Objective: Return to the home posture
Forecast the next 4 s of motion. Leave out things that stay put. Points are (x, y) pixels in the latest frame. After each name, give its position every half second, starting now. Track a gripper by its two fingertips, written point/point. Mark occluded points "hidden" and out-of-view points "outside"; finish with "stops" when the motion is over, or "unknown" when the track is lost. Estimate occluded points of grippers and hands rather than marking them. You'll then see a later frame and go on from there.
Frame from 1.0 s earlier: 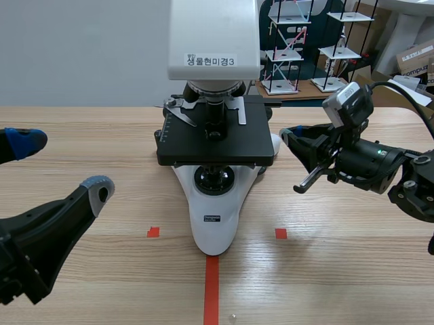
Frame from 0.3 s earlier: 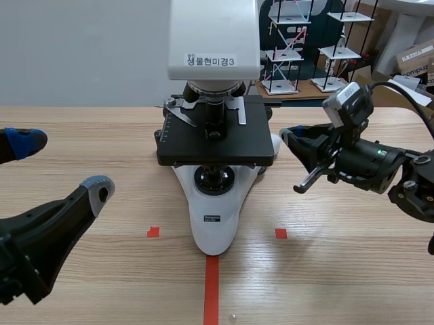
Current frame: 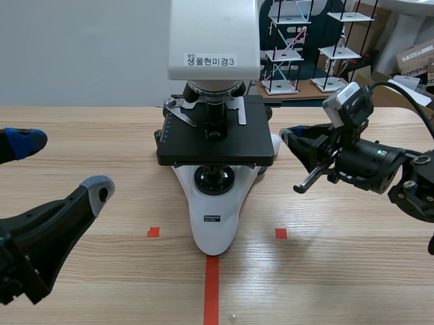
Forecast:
robot's right gripper: (288, 134)/(289, 134) (288, 133)/(288, 132) (277, 178)/(305, 150) (306, 227)/(359, 165) (335, 230)/(392, 167) stops

